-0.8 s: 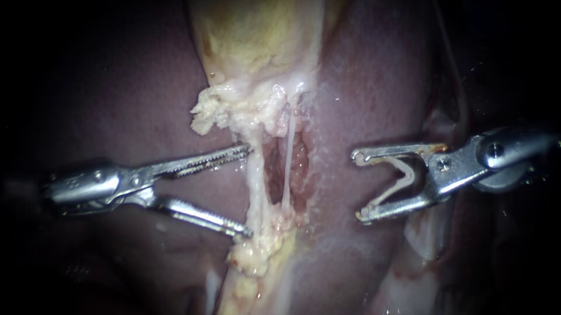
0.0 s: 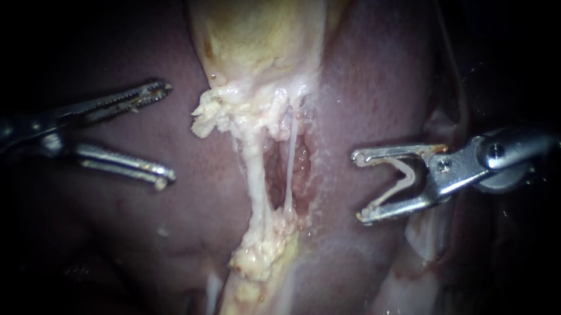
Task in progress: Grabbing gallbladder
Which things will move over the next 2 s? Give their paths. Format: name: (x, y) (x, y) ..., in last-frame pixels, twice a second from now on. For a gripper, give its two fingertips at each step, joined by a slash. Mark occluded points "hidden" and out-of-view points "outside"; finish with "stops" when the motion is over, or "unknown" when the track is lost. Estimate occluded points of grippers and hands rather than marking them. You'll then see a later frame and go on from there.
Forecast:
yellowish gallbladder: (258, 56) (258, 55) (258, 53) (254, 51) (245, 47)
left gripper: (168, 87)/(173, 178) (189, 88)/(193, 149) (210, 89)/(213, 120) (214, 83)/(217, 95) (194, 66)/(195, 77)

